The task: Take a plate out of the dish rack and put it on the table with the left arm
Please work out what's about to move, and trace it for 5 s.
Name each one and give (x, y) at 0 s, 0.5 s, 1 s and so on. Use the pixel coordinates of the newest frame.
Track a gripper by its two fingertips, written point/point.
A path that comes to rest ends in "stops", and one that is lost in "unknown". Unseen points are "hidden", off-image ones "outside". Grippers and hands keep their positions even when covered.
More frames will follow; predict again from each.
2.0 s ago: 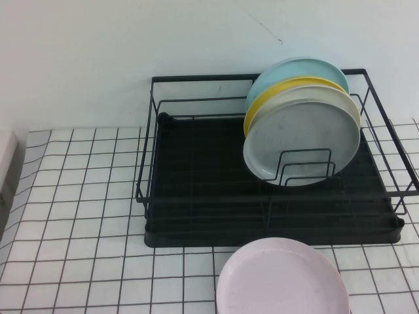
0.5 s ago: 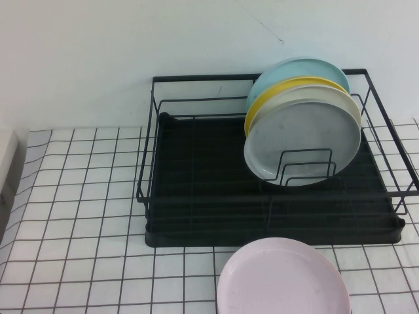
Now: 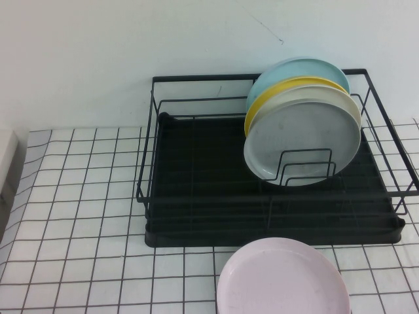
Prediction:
grey plate: (302, 143) (302, 143) (302, 143) (302, 143) (302, 143) (302, 143) (302, 143) (302, 144) (307, 99) (311, 89) (310, 220)
white plate: (305, 128) (305, 128) (305, 128) (305, 128) (305, 128) (305, 128) (305, 128) (315, 128) stops
robot's left gripper: outside outside outside outside (142, 108)/(142, 108) (243, 105)/(259, 129) (258, 113)/(271, 135) (265, 116)/(267, 119) (267, 103)/(269, 105) (274, 5)/(275, 7) (256, 161)/(258, 162)

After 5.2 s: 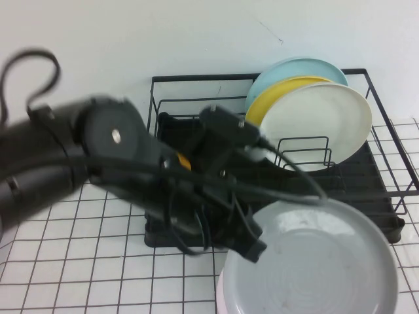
grey plate: (310, 273) (293, 277) (289, 284) (286, 290) stops
robot's left gripper: (251, 227)/(253, 228) (239, 250)/(241, 251) (227, 246)/(248, 257) (200, 195)/(201, 196) (56, 113)/(56, 113) (27, 158)/(27, 158) (27, 160)/(27, 160) outside outside outside outside

